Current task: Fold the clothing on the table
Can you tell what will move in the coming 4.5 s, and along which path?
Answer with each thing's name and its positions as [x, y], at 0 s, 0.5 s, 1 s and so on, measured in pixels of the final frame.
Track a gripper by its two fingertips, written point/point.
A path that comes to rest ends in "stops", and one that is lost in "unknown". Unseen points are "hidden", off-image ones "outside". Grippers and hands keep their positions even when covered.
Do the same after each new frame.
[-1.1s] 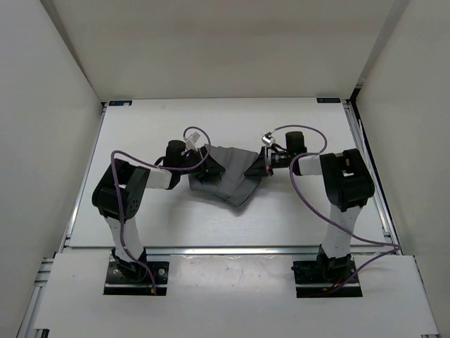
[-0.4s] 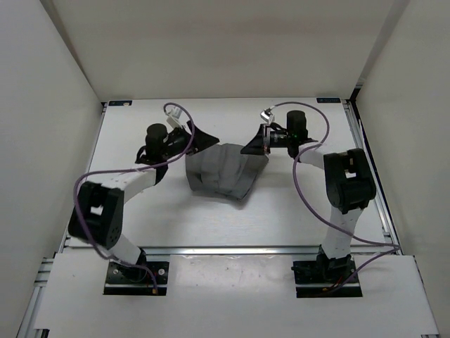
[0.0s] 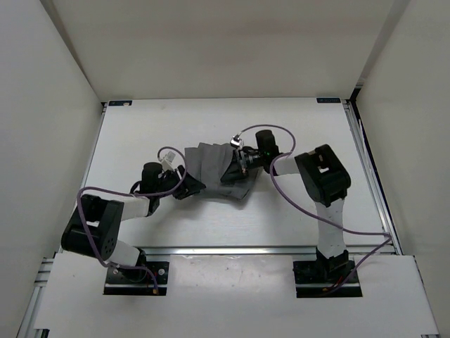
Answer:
grey pleated skirt: [222, 170] [223, 166] [226, 166] [225, 167] [225, 167] [225, 167] [225, 167] [224, 165] [218, 156] [215, 152]
robot's left gripper: [199, 189]/[205, 185] [189, 166]/[197, 162] [219, 165]/[219, 165] [225, 180]/[225, 180] [227, 150]/[227, 150] [203, 184]/[203, 184] [216, 141]/[216, 141] [245, 189]/[245, 189] [229, 153]/[242, 149] [152, 174]/[171, 165]
robot's right gripper: [220, 179]/[220, 179] [223, 178]/[223, 178] [252, 136]/[252, 136] [271, 141]/[271, 141] [273, 143]/[273, 143] [281, 143]/[281, 143] [282, 153]/[282, 153] [289, 151]/[289, 151] [293, 147]/[293, 147] [290, 169]/[290, 169]

